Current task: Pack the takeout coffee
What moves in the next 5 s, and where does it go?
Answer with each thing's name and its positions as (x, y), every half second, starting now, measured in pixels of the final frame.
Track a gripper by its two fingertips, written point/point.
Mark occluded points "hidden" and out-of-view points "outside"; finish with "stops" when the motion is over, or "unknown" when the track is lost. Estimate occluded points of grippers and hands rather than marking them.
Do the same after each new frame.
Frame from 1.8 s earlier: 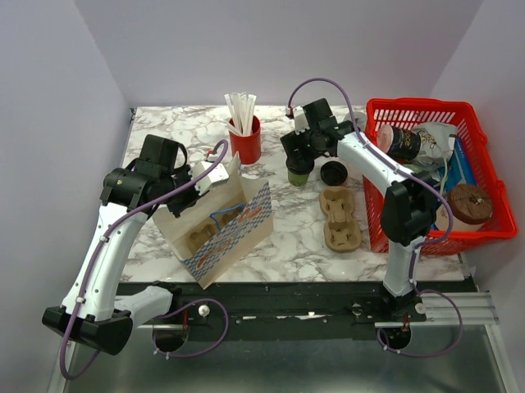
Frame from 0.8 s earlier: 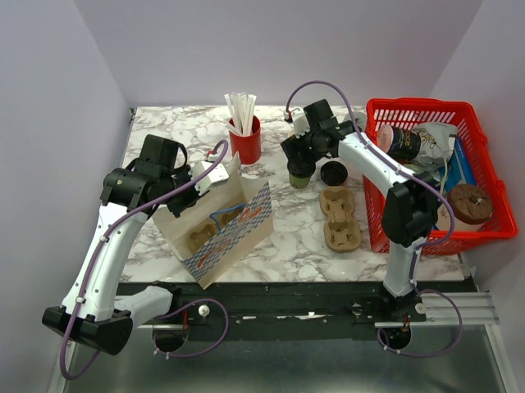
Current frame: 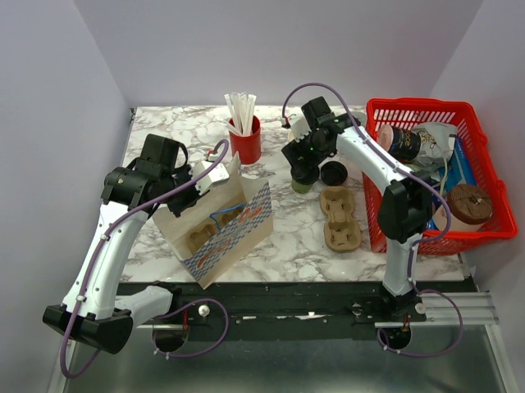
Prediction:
checkered paper bag: (217, 224) (217, 224) (217, 224) (218, 223) (218, 212) (223, 203) (222, 204) (217, 196) stops
green coffee cup with black lid: (304, 178) (305, 179) (306, 179) (305, 179) (301, 161) (295, 140) (284, 141) (277, 148) (274, 142) (255, 131) (243, 140)
brown cardboard cup carrier: (215, 232) (215, 232) (215, 232) (216, 231) (214, 212) (221, 200) (227, 211) hidden hidden hidden hidden
robot's left gripper: (195, 202)/(196, 204) (195, 202)/(196, 204) (195, 202)/(196, 205) (198, 201)/(198, 201) (197, 183)/(197, 183) (193, 173)/(193, 173) (204, 178)/(204, 178) (195, 146)/(210, 163) (176, 129)/(202, 152) (174, 133)/(195, 152) (188, 156)/(188, 156)
robot's right gripper: (297, 176)/(314, 162) (302, 178)/(315, 166) (303, 177)/(316, 165) (306, 181)/(317, 167) (305, 168)/(315, 151) (304, 147)/(316, 127) (301, 155)/(307, 125) (294, 159)/(300, 128) (292, 162)/(299, 133) (265, 138)/(272, 113) (255, 150)/(259, 124)

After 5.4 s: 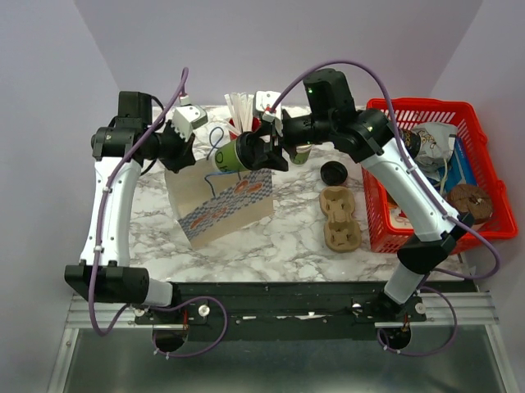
checkered paper bag: (220, 196) (217, 198) (217, 198) (217, 199) (224, 199) (234, 200) (243, 209) (254, 215) (262, 215) (261, 207) (258, 200)
green coffee cup with black lid: (238, 154) (244, 156) (244, 156) (244, 154) (246, 170) (252, 195) (271, 212) (281, 218) hidden hidden hidden
brown cardboard cup carrier: hidden hidden hidden hidden hidden (240, 211) (251, 214) (255, 217) (257, 217) hidden hidden
robot's left gripper: (196, 161)/(196, 161) (192, 152)/(205, 165) (182, 149)/(199, 165) (191, 167)/(194, 170) (198, 161)/(198, 161) (216, 168)/(216, 168) (225, 178)/(225, 178) (238, 178)/(238, 178) (243, 180)/(243, 180) (246, 177)/(246, 177) (245, 175)/(245, 175)
robot's right gripper: (253, 163)/(254, 136) (257, 167)/(258, 140) (257, 167)/(258, 140) (255, 164)/(256, 137) (261, 166)/(259, 137) (269, 207)/(260, 180) (286, 218)/(276, 192) (291, 222)/(279, 199) (292, 220)/(278, 198) (288, 209)/(276, 188) (267, 193)/(259, 171)

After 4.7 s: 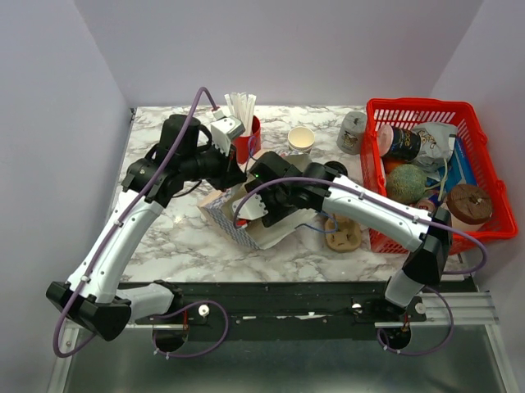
checkered paper bag: (259, 201) (258, 198) (257, 195) (258, 196) (263, 200) (265, 200) (262, 197) (258, 193) (252, 188) stops
robot's left gripper: (247, 178)/(247, 178) (245, 173)/(245, 173) (244, 171)/(244, 171) (244, 170)/(244, 170) (250, 173)/(250, 173) (252, 175)/(252, 175) (252, 175)/(252, 175) (251, 171)/(254, 175) (235, 148)/(252, 164) (216, 142)/(236, 157) (217, 155)/(235, 166)
robot's right gripper: (279, 203)/(269, 182) (266, 189)/(259, 167) (278, 186)/(272, 162) (296, 203)/(289, 179) (297, 212)/(289, 189) (288, 202)/(281, 179) (288, 195)/(282, 173) (287, 197)/(279, 176) (284, 192)/(275, 172) (283, 191)/(271, 173) (283, 190)/(269, 173)

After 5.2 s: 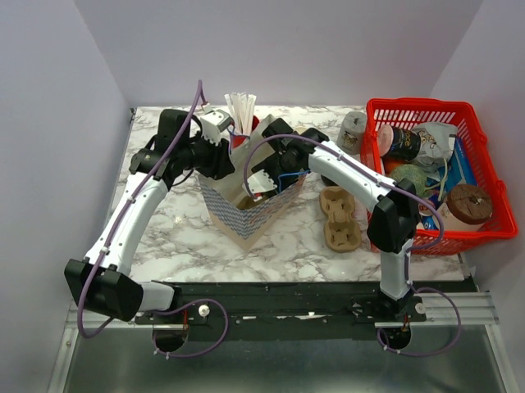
checkered paper bag: (251, 188) (261, 202) (271, 217) (272, 219) (272, 218) (272, 220) (272, 224) (273, 225) (271, 221) (267, 214) (261, 213)
green coffee cup with black lid: hidden hidden hidden hidden hidden hidden (291, 230) (291, 230) (288, 225) (281, 216) (273, 208)
brown cardboard cup carrier: (261, 202) (267, 214) (272, 229) (274, 233) (274, 235) (274, 236) (274, 238) (274, 238) (269, 234) (261, 224) (253, 212)
robot's left gripper: (226, 164)/(235, 169) (239, 178)/(239, 178) (250, 190)/(250, 190) (249, 188)/(252, 194) (246, 187)/(251, 196) (245, 187)/(251, 199) (245, 189)/(251, 202) (246, 192)/(251, 202) (250, 194)/(250, 194) (241, 179)/(241, 179) (233, 183)/(233, 183)
robot's right gripper: (283, 191)/(269, 174) (288, 205)/(274, 188) (295, 228)/(283, 209) (293, 233)/(284, 212) (294, 234)/(286, 213) (294, 234)/(287, 212) (296, 235)/(288, 206) (290, 223)/(285, 191) (290, 196)/(293, 159) (285, 175)/(297, 139) (288, 181)/(299, 146)

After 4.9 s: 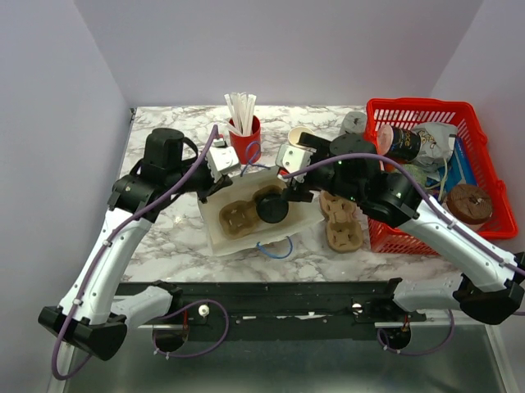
checkered paper bag: (260, 212) (263, 216) (260, 218) (263, 215) (259, 203) (250, 199) stops
green coffee cup with black lid: (272, 206) (275, 212) (276, 219) (279, 216) (276, 206) (266, 198) stops
robot's left gripper: (233, 182)/(233, 182) (233, 184)/(233, 184) (234, 184)/(234, 184) (236, 183)/(236, 183) (239, 175)/(239, 175) (224, 141)/(240, 157) (201, 93)/(219, 102) (200, 108)/(211, 105) (208, 119)/(215, 113) (214, 115)/(219, 110) (221, 116)/(221, 116)
robot's right gripper: (286, 179)/(298, 145) (289, 187)/(301, 153) (288, 187)/(301, 153) (285, 186)/(298, 153) (283, 170)/(300, 138) (287, 149)/(308, 121) (293, 130)/(317, 104) (296, 135)/(321, 111) (297, 138)/(321, 114) stops

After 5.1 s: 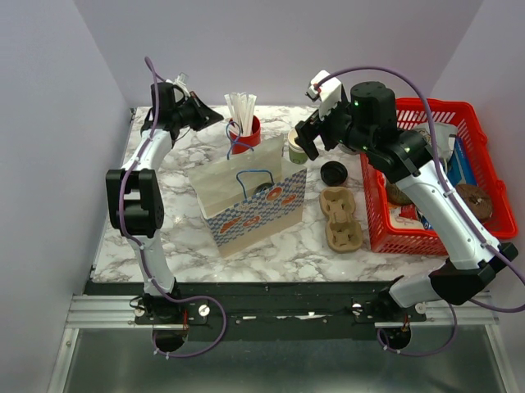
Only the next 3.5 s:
white wrapped straw: (235, 131) (228, 105) (218, 105) (214, 143) (218, 183) hidden hidden hidden
robot's left gripper: (221, 116)/(221, 116) (216, 85)/(216, 85) (199, 87)/(199, 87) (190, 147)/(190, 147) (210, 160)/(211, 161) (229, 107)/(241, 118) (191, 97)/(217, 107) (166, 105)/(194, 107)
robot's right gripper: (296, 139)/(320, 115) (296, 141)/(319, 117) (310, 126)/(337, 106) (313, 128)/(341, 110) (308, 136)/(334, 116) (307, 136)/(331, 116) (325, 129)/(356, 114) (327, 130)/(358, 117)

